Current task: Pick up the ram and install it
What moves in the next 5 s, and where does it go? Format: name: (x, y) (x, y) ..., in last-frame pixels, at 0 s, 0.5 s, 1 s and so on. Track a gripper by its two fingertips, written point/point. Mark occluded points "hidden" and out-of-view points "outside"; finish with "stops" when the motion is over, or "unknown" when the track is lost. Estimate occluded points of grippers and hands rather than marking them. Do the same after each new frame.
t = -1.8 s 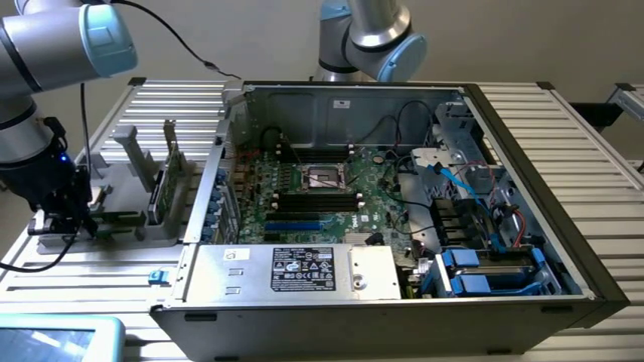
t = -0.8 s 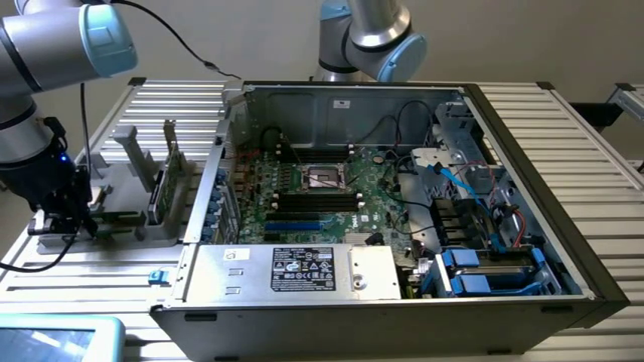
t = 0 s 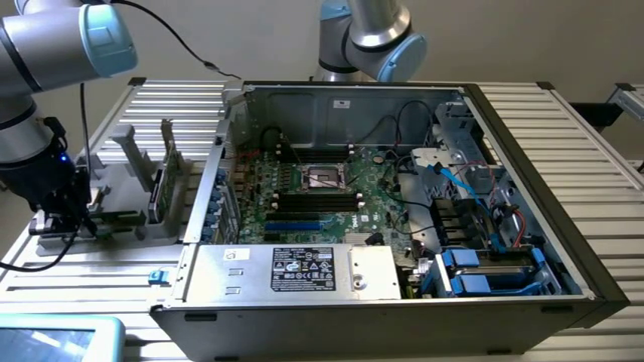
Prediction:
green RAM stick: (92, 232) (92, 232) (90, 230) (86, 227) (79, 220) (71, 213) (62, 204) (54, 194) (46, 183) (38, 170) (29, 156)
gripper: (89, 235)/(89, 236) (89, 235)/(89, 236) (89, 235)/(89, 236) (86, 232)/(85, 232) (80, 225)/(79, 225) (72, 215)/(72, 216) (64, 206)/(63, 206) (55, 195)/(54, 196) (45, 184)/(45, 185) (35, 172)/(35, 173) (24, 159)/(23, 160)

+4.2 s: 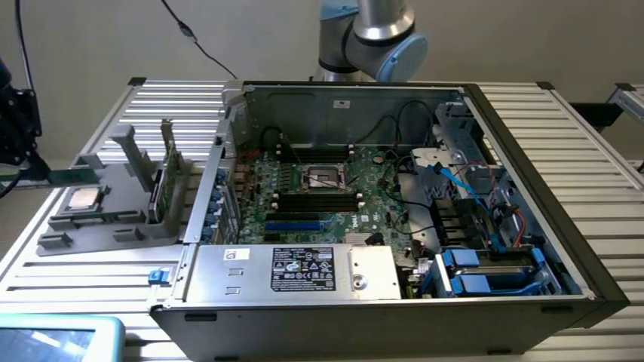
green RAM stick: (43, 179) (34, 165) (25, 151) (16, 136) (7, 122) (1, 109) (0, 104) (6, 104) (16, 104) (35, 104) (56, 105)
gripper: (41, 179)/(41, 180) (31, 167)/(30, 168) (19, 153)/(19, 154) (7, 139)/(6, 140) outside outside outside outside (4, 100)/(3, 100) (26, 100)/(25, 101) (48, 100)/(48, 101)

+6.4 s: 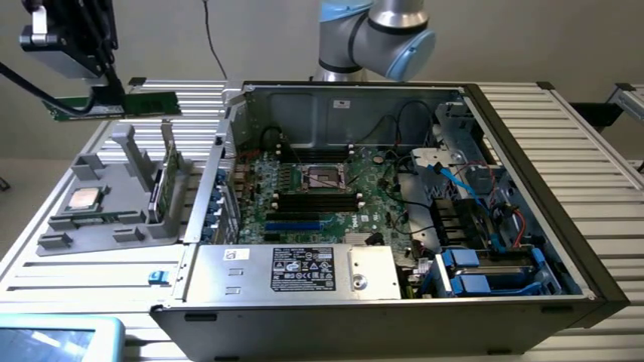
green RAM stick: (112, 107) (133, 107) (154, 108) (177, 111) (197, 115) (215, 120) (232, 126) (241, 128) (243, 129) (253, 130) (264, 132)
gripper: (111, 101)/(110, 102) (132, 101)/(132, 102) (155, 101)/(155, 102) (177, 104)/(177, 105) (200, 109)/(200, 110) (221, 115)/(221, 116) (236, 121)/(236, 121) (243, 122)/(243, 123) (245, 123)/(245, 124) (251, 124)/(251, 124) (261, 125)/(261, 126)

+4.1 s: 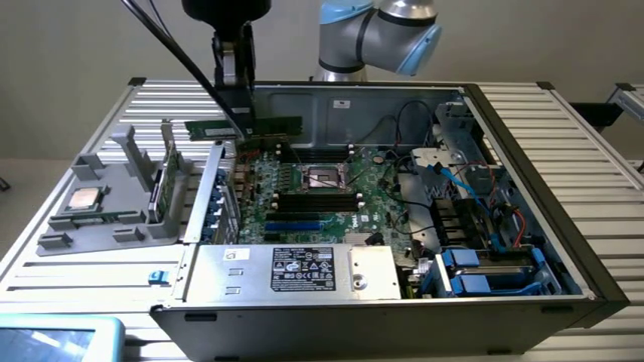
green RAM stick: (243, 129) (255, 131) (266, 132) (278, 134) (289, 136) (302, 139) (314, 143) (321, 144) stops
gripper: (246, 123)/(246, 124) (253, 124)/(253, 125) (264, 126)/(264, 126) (277, 129)/(277, 130) (290, 131)/(290, 131) (304, 133)/(304, 134) (315, 137)/(316, 138) (324, 140)/(324, 140) stops

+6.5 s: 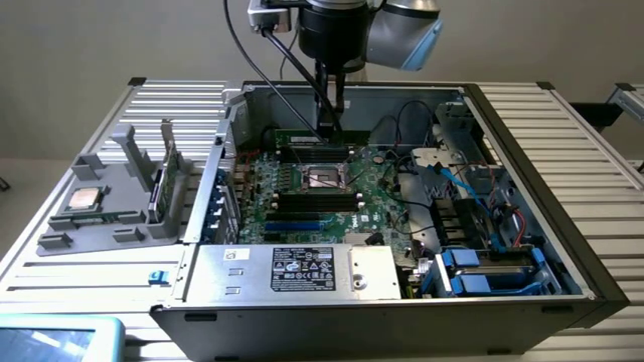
green RAM stick: (322, 139) (322, 140) (322, 142) (322, 144) (322, 148) (321, 153) (321, 158) (320, 162) (320, 167) (320, 172) (319, 178)
gripper: (325, 133)/(325, 134) (325, 133)/(325, 134) (324, 133)/(325, 134) (324, 138)/(324, 139) (324, 143)/(324, 143) (324, 148)/(324, 148) (323, 152)/(323, 153) (322, 157)/(322, 158) (321, 163)/(321, 163) (321, 168)/(321, 168) (321, 173)/(321, 174)

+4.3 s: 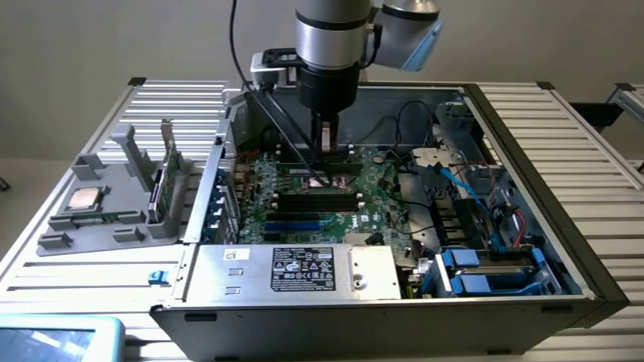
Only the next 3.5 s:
green RAM stick: (320, 170) (319, 176) (319, 181) (319, 186) (319, 189) (319, 193) stops
gripper: (321, 166)/(321, 166) (321, 171)/(321, 171) (320, 176)/(321, 177) (320, 181)/(320, 181) (320, 185)/(320, 185) (320, 188)/(320, 189) stops

